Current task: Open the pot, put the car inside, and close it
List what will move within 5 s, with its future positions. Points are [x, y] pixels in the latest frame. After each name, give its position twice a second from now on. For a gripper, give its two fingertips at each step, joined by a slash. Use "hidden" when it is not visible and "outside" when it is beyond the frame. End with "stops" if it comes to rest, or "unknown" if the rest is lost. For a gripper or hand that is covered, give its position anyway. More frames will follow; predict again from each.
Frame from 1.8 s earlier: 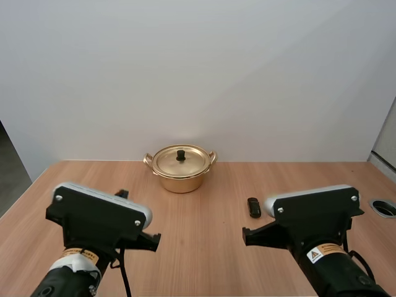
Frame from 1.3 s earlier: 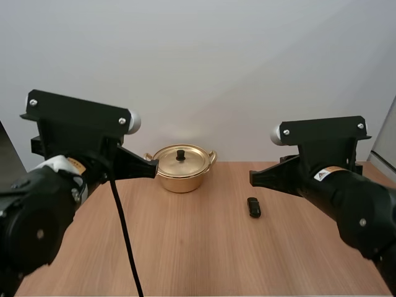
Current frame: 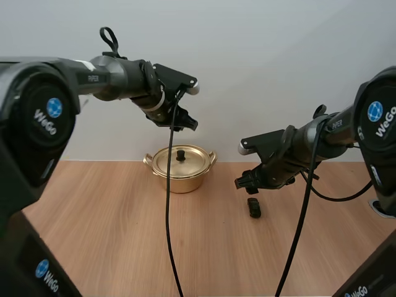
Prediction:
gold pot lid with black knob: [181, 161] [181, 161] [181, 161] [182, 163] [181, 156] [180, 124] [172, 69] [159, 25] [154, 8] [159, 23] [165, 73]
gold two-handled pot: [181, 170] [181, 170] [181, 170] [181, 171] [181, 172] [181, 172] [181, 172] [181, 172] [181, 173] [182, 178] [182, 180]
small black toy car: [254, 207] [254, 207] [254, 207] [254, 207] [254, 207] [254, 206] [250, 183] [225, 156] [184, 171] [186, 180] [186, 183]
robot's left gripper: [170, 121]/[186, 128] [176, 153]/[191, 158] [180, 151]/[194, 156] [183, 152]/[191, 155] [182, 147]/[191, 150] [181, 114]/[189, 117] [173, 50]/[184, 54] outside outside outside [162, 56]/[174, 59]
robot's right gripper: [248, 189]/[274, 183] [247, 193]/[272, 187] [246, 195]/[272, 190] [245, 197]/[271, 192] [243, 211]/[269, 207] [250, 210]/[262, 208] [250, 188]/[262, 186] [213, 143]/[225, 139] [181, 178]/[191, 174] [189, 162]/[192, 160] [256, 132]/[256, 132]

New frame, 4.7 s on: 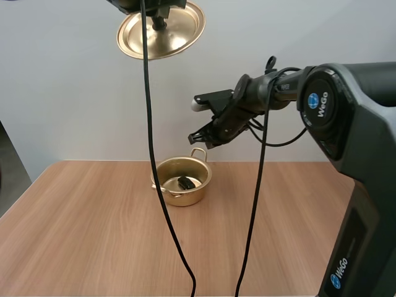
gold pot lid with black knob: [161, 29] [168, 103] [172, 141] [176, 166] [180, 171] stops
robot's left gripper: [156, 8]/[169, 11] [164, 85]/[175, 88] [174, 141]/[183, 144] [176, 154]/[185, 157] [179, 157]/[187, 160] [179, 144]/[180, 145] [159, 90]/[159, 90] [137, 103]/[137, 103] [123, 155]/[123, 155] [132, 209]/[132, 209] [121, 211]/[121, 211]
robot's right gripper: [210, 147]/[210, 146] [275, 130]/[275, 130] [277, 120]/[277, 120] [277, 121]/[277, 121] [276, 122]/[276, 122] [272, 126]/[272, 126] [263, 120]/[263, 120] [281, 131]/[281, 131] [276, 178]/[276, 178] [280, 195]/[280, 195] [276, 209]/[276, 209]

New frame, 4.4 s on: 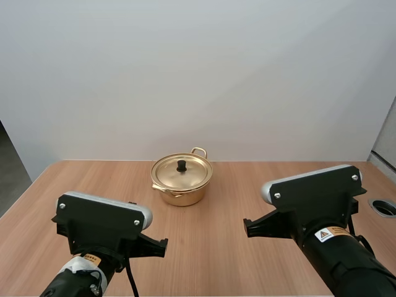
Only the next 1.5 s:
robot's left gripper: [132, 209]/[132, 209] [123, 211]/[123, 211] stops
robot's right gripper: [279, 193]/[279, 193] [279, 203]/[279, 203] [276, 223]/[276, 223] [276, 223]/[276, 223]

